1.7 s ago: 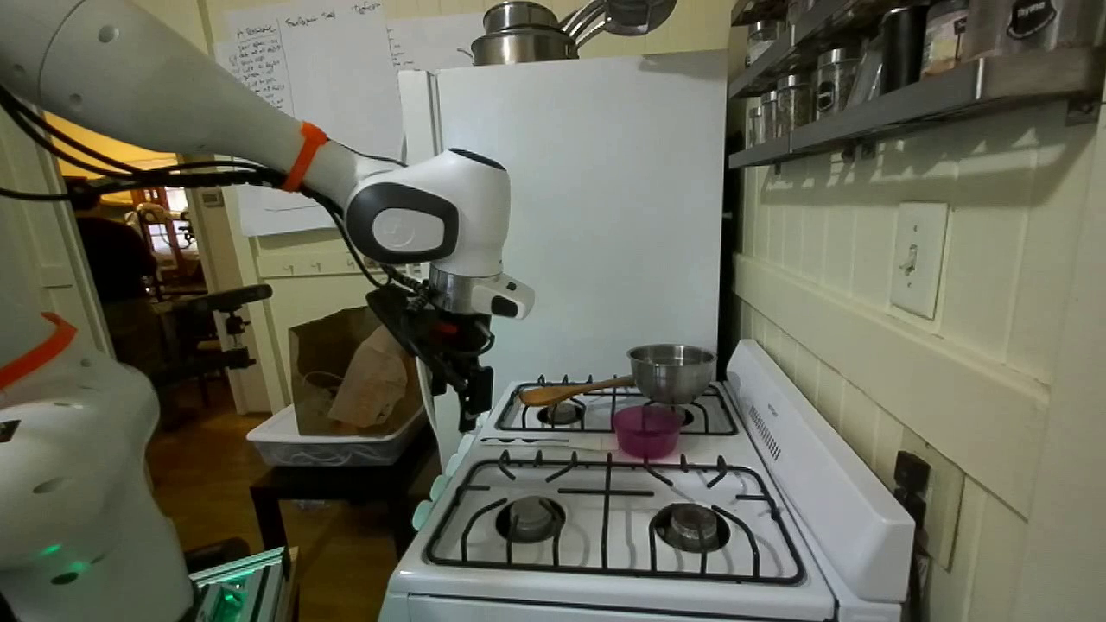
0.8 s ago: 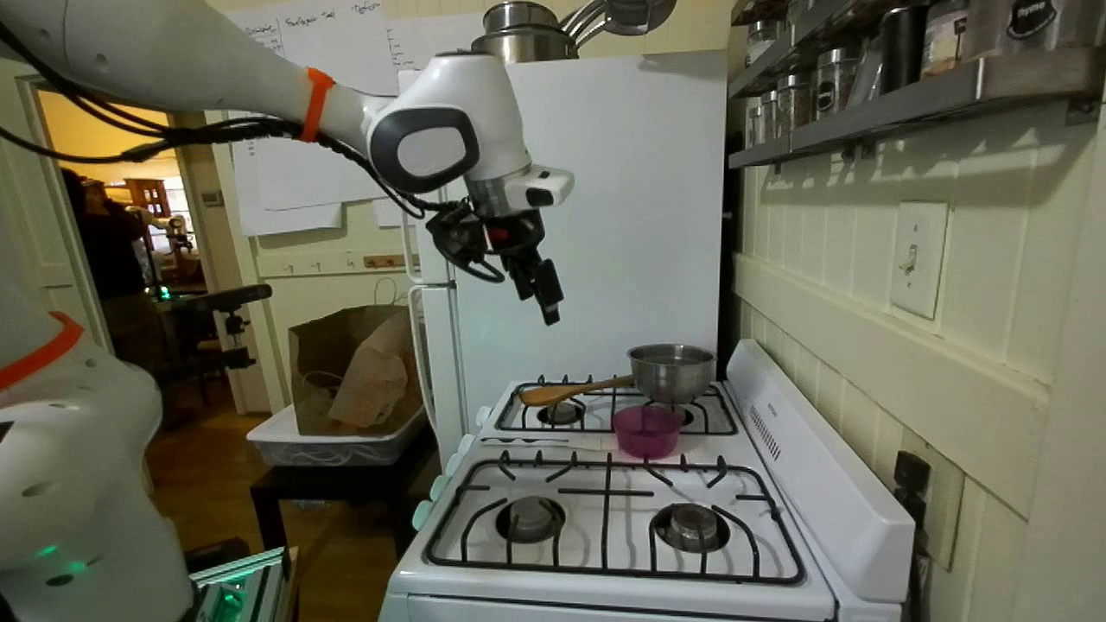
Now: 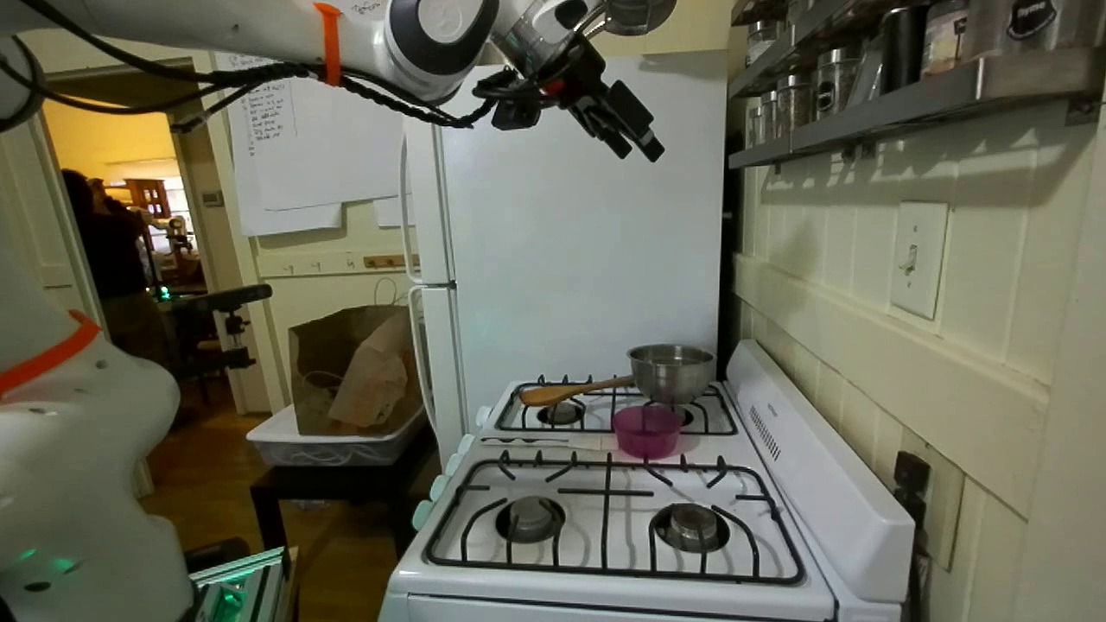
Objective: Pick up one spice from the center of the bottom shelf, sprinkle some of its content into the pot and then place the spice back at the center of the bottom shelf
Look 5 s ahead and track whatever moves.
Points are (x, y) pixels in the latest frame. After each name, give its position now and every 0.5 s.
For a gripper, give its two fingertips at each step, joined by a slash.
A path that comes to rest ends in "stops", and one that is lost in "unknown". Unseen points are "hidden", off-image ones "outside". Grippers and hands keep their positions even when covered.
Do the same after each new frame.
gripper: (659, 152)/(628, 152) (672, 134)/(639, 139) (710, 81)/(677, 91) (744, 76)/(704, 87) (777, 76)/(731, 102) (788, 69)/(740, 95) (808, 66)/(760, 91) (812, 82)/(764, 104) (820, 82)/(783, 100) (817, 89)/(793, 101) (810, 67)/(786, 81)

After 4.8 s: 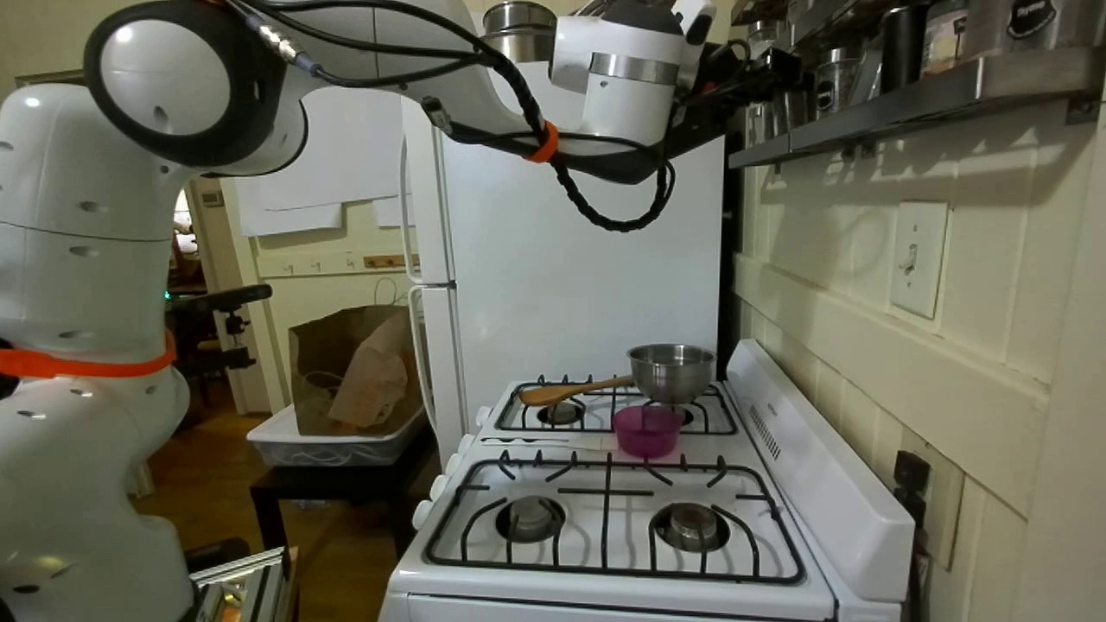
glass spice jar with metal lid: (788, 105) (779, 98) (772, 98) (761, 87) (716, 106) (666, 145) (638, 170) (611, 195) (595, 221) (587, 246) (599, 255)
gripper: (817, 76)/(792, 89) (802, 70)/(777, 87) (790, 73)/(767, 96) (779, 61)/(759, 91) (734, 57)/(714, 87) (669, 150)/(644, 172) (621, 179)/(601, 200) (615, 189)/(595, 211) (608, 222)/(589, 244) (576, 254)/(562, 274) (613, 241)/(607, 263)

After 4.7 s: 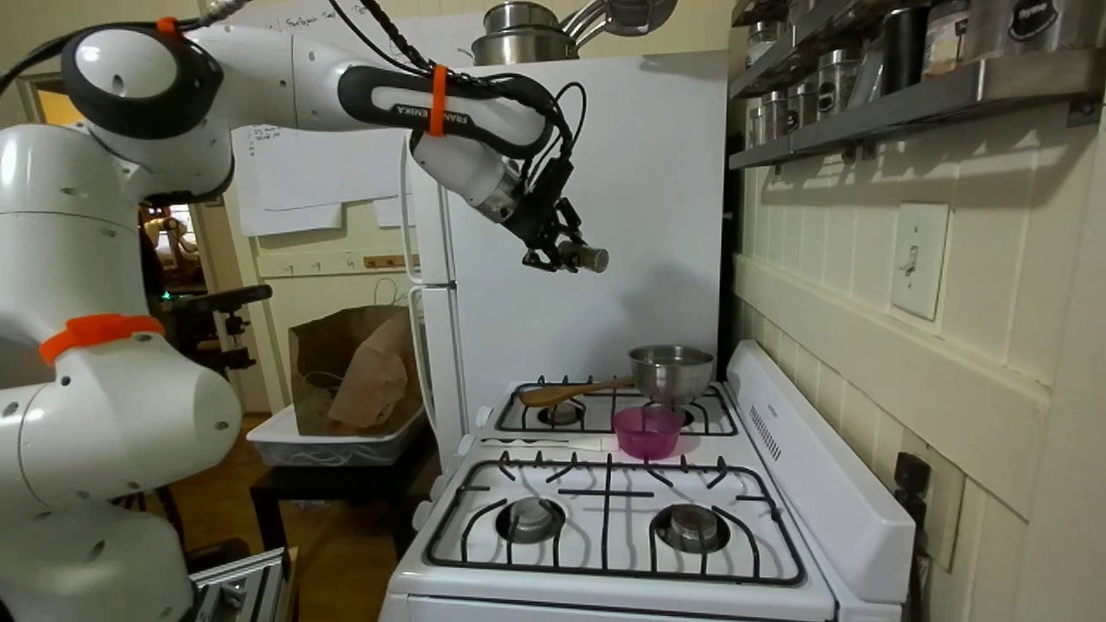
glass spice jar with metal lid: (582, 257) (614, 253) (645, 248) (667, 251) (671, 258) (674, 251) (674, 251) (674, 251) (675, 248) (677, 245) (683, 241)
gripper: (584, 253)/(573, 273) (647, 238)/(642, 259) (661, 247)/(658, 267) (664, 257)/(663, 275) (667, 269)/(667, 284) (669, 260)/(671, 275) (669, 260)/(671, 275) (669, 260)/(671, 275) (672, 259)/(675, 273) (667, 269)/(672, 278) (680, 252)/(689, 260)

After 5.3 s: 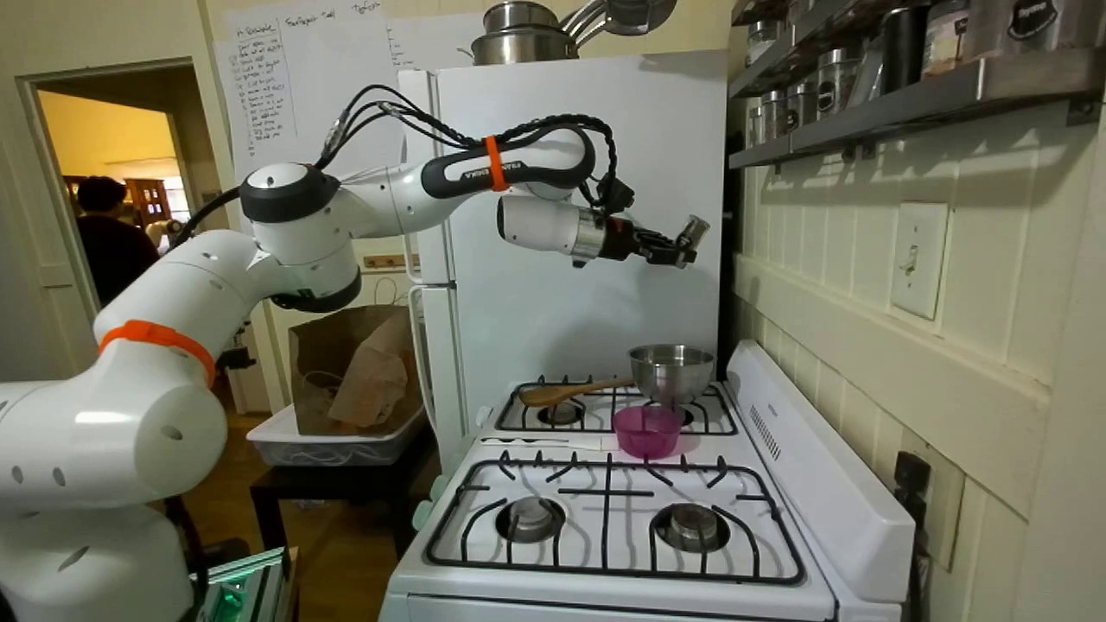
glass spice jar with metal lid: (688, 238) (688, 227) (671, 213) (645, 227) (614, 222) (616, 217) (622, 211) (629, 206) (643, 176) (657, 152) (688, 119)
gripper: (685, 253)/(695, 261) (685, 239)/(692, 253) (670, 214)/(672, 233) (647, 226)/(643, 248) (619, 220)/(610, 243) (612, 211)/(602, 233) (611, 214)/(600, 236) (635, 202)/(617, 223) (653, 165)/(632, 184) (667, 144)/(644, 160) (706, 100)/(683, 119)

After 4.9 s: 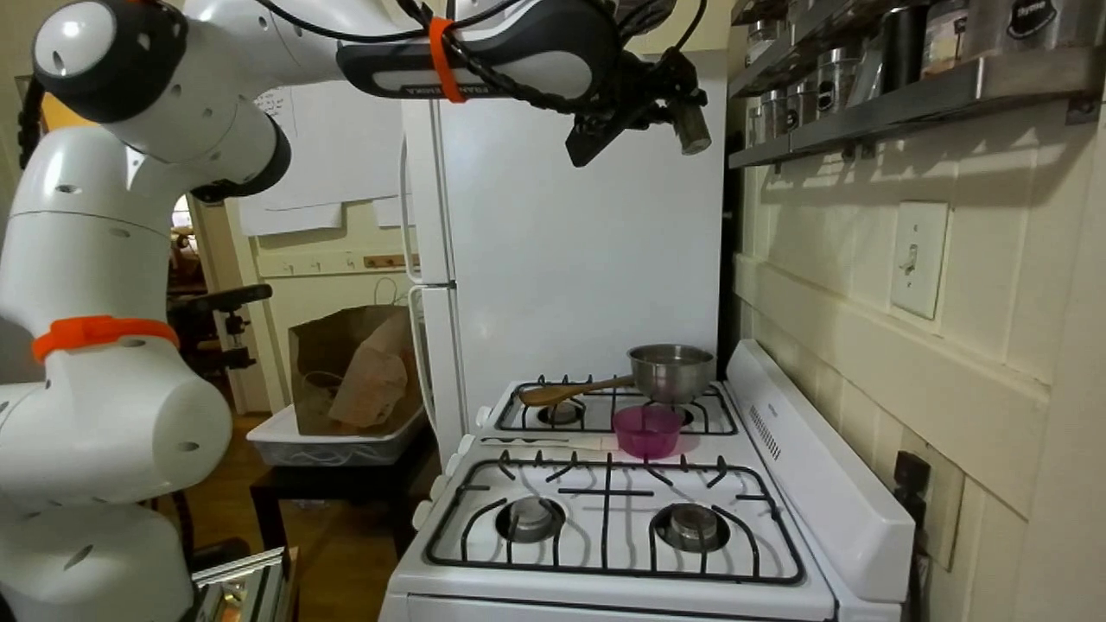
glass spice jar with metal lid: (688, 121) (689, 116) (703, 120) (710, 115) (713, 110) (715, 105) (715, 105) (716, 105) (723, 107) (734, 110) (737, 101)
gripper: (706, 105)/(683, 124) (706, 99)/(683, 118) (723, 103)/(701, 120) (732, 95)/(713, 110) (737, 82)/(720, 97) (738, 81)/(721, 96) (738, 81)/(721, 96) (738, 81)/(721, 96) (745, 83)/(727, 98) (762, 92)/(743, 106) (758, 77)/(739, 91)

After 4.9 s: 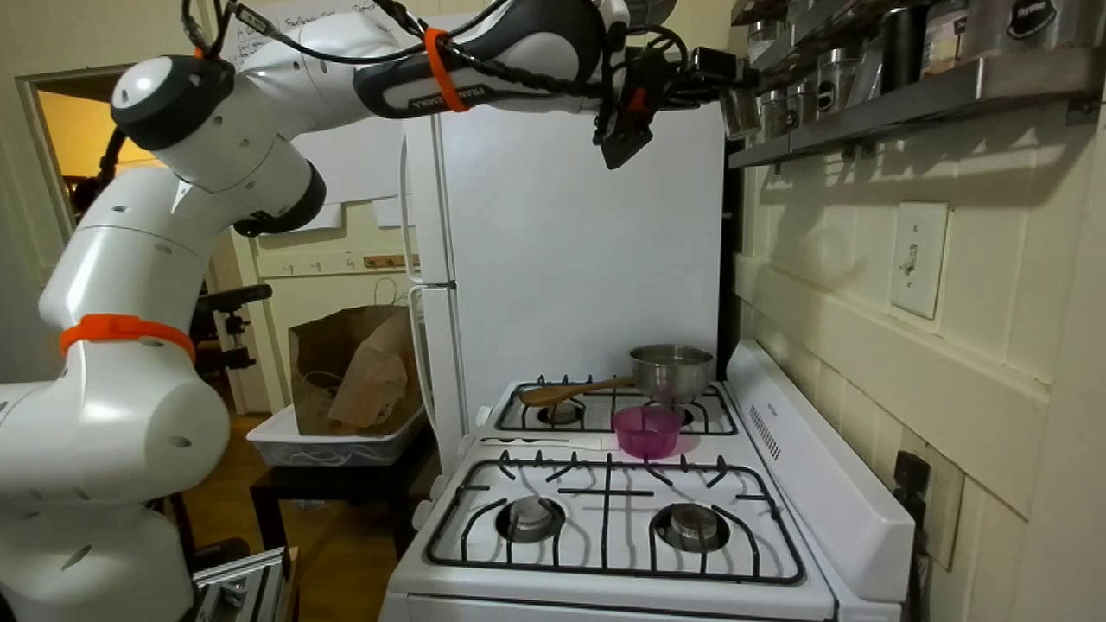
glass spice jar with metal lid: (738, 104) (736, 97) (743, 101) (750, 102) (753, 105) (758, 104) (766, 101) (773, 100) (777, 104) (785, 106) (789, 107)
gripper: (761, 80)/(743, 95) (758, 75)/(739, 90) (766, 77)/(747, 92) (771, 77)/(753, 92) (776, 82)/(757, 97) (779, 76)/(760, 89) (788, 76)/(769, 87) (797, 73)/(778, 82) (798, 81)/(780, 87) (808, 81)/(790, 87) (813, 86)/(795, 92)

